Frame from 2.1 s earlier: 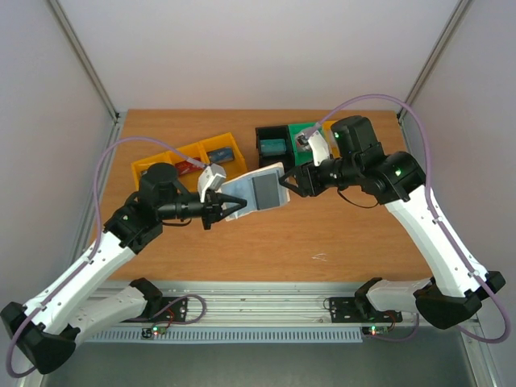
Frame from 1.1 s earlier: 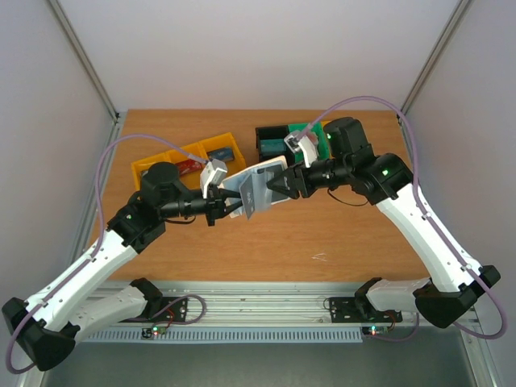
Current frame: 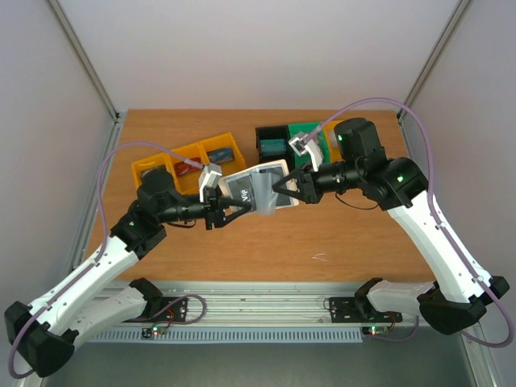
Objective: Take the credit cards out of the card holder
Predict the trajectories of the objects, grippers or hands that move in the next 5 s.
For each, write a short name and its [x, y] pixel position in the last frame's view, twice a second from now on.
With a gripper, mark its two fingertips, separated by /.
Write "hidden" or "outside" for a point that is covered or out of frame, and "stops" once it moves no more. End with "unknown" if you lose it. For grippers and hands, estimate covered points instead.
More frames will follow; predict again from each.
card holder with clear sleeves: [259, 188] [248, 174] [247, 185] [256, 191] [255, 192] [259, 197] [258, 194] [259, 192] [261, 194] [261, 192] [258, 209]
black VIP card: [243, 194] [234, 177] [236, 188] [244, 196] [246, 198] [252, 202] [252, 202] [254, 200] [257, 198] [270, 196] [285, 190]
black card with magnetic stripe: [275, 186] [257, 172] [257, 183] [272, 185] [272, 187] [277, 193] [277, 188] [278, 187] [279, 190] [279, 188] [273, 206]
robot's left gripper: [248, 197]/[251, 206] [234, 187]/[235, 187] [238, 198]/[239, 199] [249, 205]/[249, 206] [249, 205]/[249, 209] [249, 207]/[249, 209] [249, 207]/[249, 208] stops
robot's right gripper: [273, 187]/[273, 185] [293, 179]/[299, 173] [257, 200]/[260, 195] [253, 194]/[255, 189] [254, 193]/[254, 193] [262, 197]/[262, 197] [267, 202]/[267, 199] [267, 204]/[267, 199] [266, 203]/[266, 203] [277, 200]/[277, 200] [305, 194]/[305, 194]

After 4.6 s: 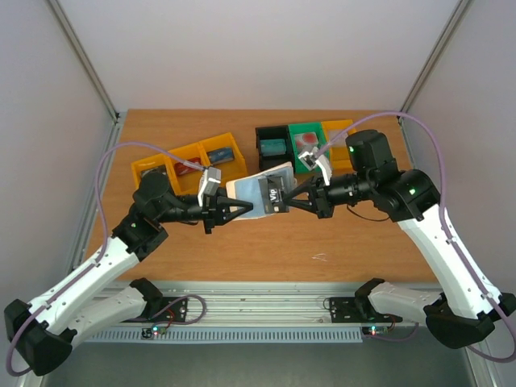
card holder with clear sleeves: [261, 191] [257, 215] [254, 229] [252, 230] stops
black VIP card: [274, 195] [289, 188] [293, 179] [284, 164] [275, 149] [269, 147] [265, 154] [265, 161] [275, 173] [262, 213] [254, 216]
black card with magnetic stripe: [279, 186] [270, 214] [266, 229] stops
robot's left gripper: [253, 204]/[253, 205] [250, 218]/[251, 218] [223, 225]/[237, 227] [204, 186]/[219, 199] [265, 165]/[267, 187] [269, 155]/[269, 155] [231, 140]/[231, 140] [251, 156]/[251, 156] [241, 164]/[248, 187] [249, 206]/[248, 224] [247, 205]/[247, 205]
robot's right gripper: [284, 199]/[284, 199] [306, 191]/[306, 191] [304, 193]/[304, 193] [291, 176]/[291, 176] [272, 155]/[272, 155] [272, 154]/[272, 154] [285, 176]/[295, 141] [267, 170]/[267, 160] [283, 178]/[283, 178] [259, 223]/[259, 223] [261, 225]/[258, 190]

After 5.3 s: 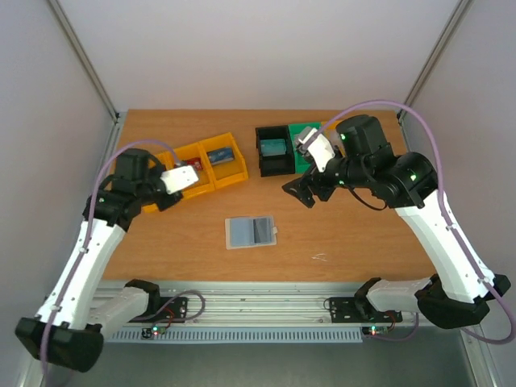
robot's left gripper: [184, 180]/[184, 180] [152, 172]/[152, 172] [148, 171]/[148, 171] [147, 159]/[149, 176] [148, 148]/[155, 175] [158, 177]/[160, 180] [160, 183]/[160, 184] [158, 177]/[160, 178] [160, 159]/[168, 166] [204, 203]/[218, 207] [214, 230]/[231, 228]
robot's right gripper: [286, 191]/[298, 153] [286, 156]/[300, 126] [295, 145]/[310, 118] [292, 143]/[305, 115] [292, 145]/[303, 117] [293, 148]/[303, 118] [293, 147]/[304, 118] [293, 144]/[304, 114] [285, 152]/[298, 133] [260, 191]/[274, 186] [260, 222]/[272, 220]

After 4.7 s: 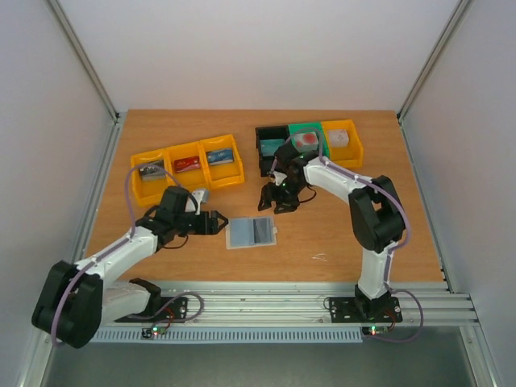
card holder with clear sleeves: [251, 232] [244, 234] [259, 235] [260, 236] [261, 237] [262, 237] [262, 238] [262, 238] [260, 235] [256, 232] [242, 181]
black card with magnetic stripe: [263, 231] [256, 233] [271, 235] [270, 236] [269, 237] [269, 238] [271, 239] [273, 239] [270, 237] [265, 235] [253, 182]
robot's left gripper: [211, 220]/[228, 221] [217, 227]/[232, 225] [227, 227]/[240, 226] [230, 226]/[244, 226] [230, 225]/[243, 226] [236, 229]/[250, 231] [240, 227]/[253, 230] [240, 227]/[253, 229] [240, 227]/[253, 229] [251, 224]/[251, 224] [239, 168]/[240, 170]
robot's right gripper: [259, 209]/[271, 207] [257, 223]/[266, 223] [247, 214]/[250, 215] [254, 215]/[258, 215] [271, 222]/[280, 220] [264, 222]/[272, 222] [264, 222]/[271, 222] [278, 218]/[291, 217] [270, 221]/[278, 222] [266, 218]/[274, 220] [264, 152]/[272, 146]

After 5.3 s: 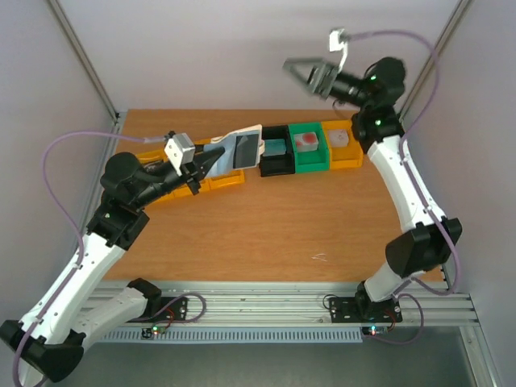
card holder with clear sleeves: [233, 151] [224, 134] [223, 134] [224, 137] [236, 132] [241, 140] [228, 156] [225, 155] [223, 155] [231, 161] [235, 168]
black card with magnetic stripe: [246, 151] [238, 129] [239, 130] [239, 135] [250, 133] [252, 141] [238, 157] [235, 158] [235, 158] [236, 165] [238, 170]
robot's left gripper: [222, 145]/[223, 146] [209, 126]/[210, 127] [208, 127]/[209, 129] [208, 132]/[209, 134] [198, 123]/[207, 133] [203, 138]/[215, 149] [228, 156]/[233, 163] [227, 157]/[231, 163] [231, 163]/[231, 163] [233, 170]/[233, 170] [225, 162]/[227, 169]
robot's right gripper: [283, 71]/[288, 56] [275, 42]/[280, 27] [252, 136]/[252, 104] [249, 141]/[248, 126] [245, 141]/[245, 139] [265, 143]/[267, 142] [242, 159]/[243, 158] [241, 163]/[242, 161] [240, 163]/[240, 156] [245, 162]/[245, 159] [246, 168]/[246, 166]

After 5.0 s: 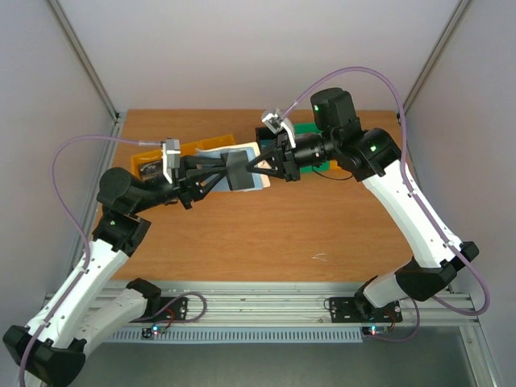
card holder with clear sleeves: [235, 168] [235, 169] [235, 169] [235, 169] [253, 165] [266, 175] [261, 221] [265, 229] stops
black card with magnetic stripe: [238, 170] [239, 171] [238, 171] [236, 171] [230, 171] [227, 172] [231, 164] [228, 158] [226, 157] [227, 154] [249, 196]
robot's left gripper: [225, 161]/[227, 169] [225, 156]/[225, 158] [227, 157]/[227, 157] [222, 157]/[222, 157] [219, 160]/[219, 160] [219, 163]/[219, 163] [221, 153]/[221, 153] [214, 147]/[214, 147] [209, 145]/[209, 145] [205, 144]/[209, 153] [219, 199]/[223, 220]
robot's right gripper: [246, 168]/[246, 166] [246, 170]/[246, 168] [247, 169]/[247, 168] [250, 171]/[250, 169] [267, 165]/[267, 164] [273, 171]/[274, 170] [269, 213]/[271, 213] [281, 182]/[296, 173] [241, 175]/[242, 153] [238, 169]/[238, 169] [259, 207]/[259, 207]

